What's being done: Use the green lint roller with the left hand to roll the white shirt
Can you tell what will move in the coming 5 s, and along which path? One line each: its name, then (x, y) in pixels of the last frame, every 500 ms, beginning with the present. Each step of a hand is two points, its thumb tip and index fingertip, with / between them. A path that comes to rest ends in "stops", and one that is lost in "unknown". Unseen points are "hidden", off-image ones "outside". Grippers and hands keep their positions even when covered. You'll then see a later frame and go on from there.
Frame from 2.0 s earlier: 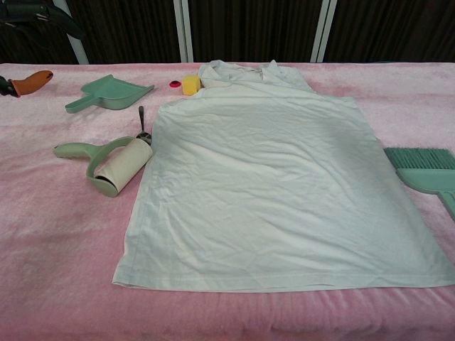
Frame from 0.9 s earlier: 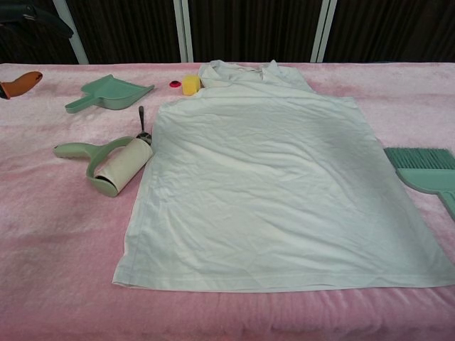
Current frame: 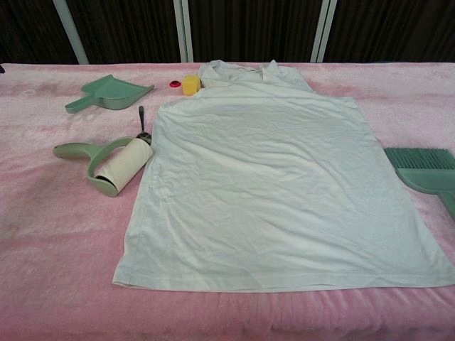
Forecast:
green lint roller: (109, 163) (109, 163) (109, 163) (109, 163) (109, 163) (109, 156) (115, 117) (134, 111) (150, 130) (160, 134) (178, 139)
left robot hand: outside (14, 135)/(45, 107) (58, 147)/(81, 128) (80, 155)/(95, 142) (85, 156)/(97, 146) (84, 148)/(95, 139) (87, 112)/(98, 101) (113, 101)/(122, 93) (135, 119)/(144, 112) (147, 123)/(155, 116) (166, 129)/(174, 121)

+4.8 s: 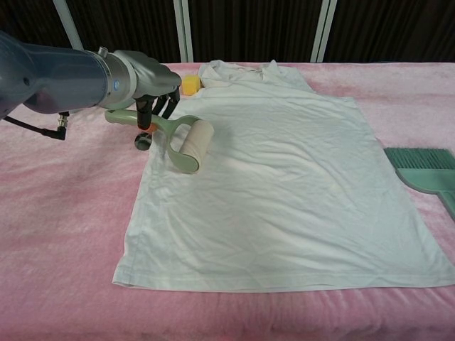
green lint roller: (168, 137) (194, 141) (241, 155) (264, 163) (227, 149) (176, 148) (132, 147) (162, 150) (213, 156) (237, 162) (205, 158)
left robot hand: (156, 128)/(164, 120) (181, 131)/(190, 122) (226, 146)/(234, 136) (249, 153)/(256, 143) (213, 139)/(222, 130) (158, 139)/(167, 130) (112, 138)/(121, 129) (145, 141)/(154, 132) (197, 147)/(206, 137) (220, 153)/(229, 142) (186, 150)/(195, 140)

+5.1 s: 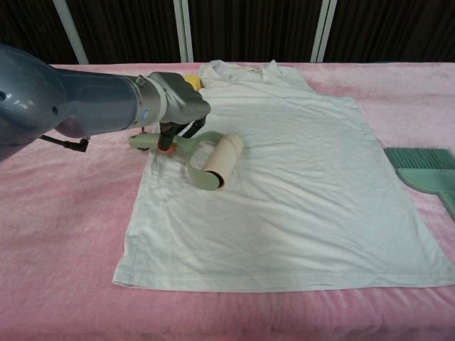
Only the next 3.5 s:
green lint roller: (194, 156) (140, 154) (124, 137) (86, 134) (73, 148) (74, 158) stops
left robot hand: (175, 148)/(184, 139) (118, 146)/(129, 137) (104, 131)/(114, 121) (63, 133)/(72, 121) (49, 148)/(58, 136) (48, 158)/(70, 131) outside outside

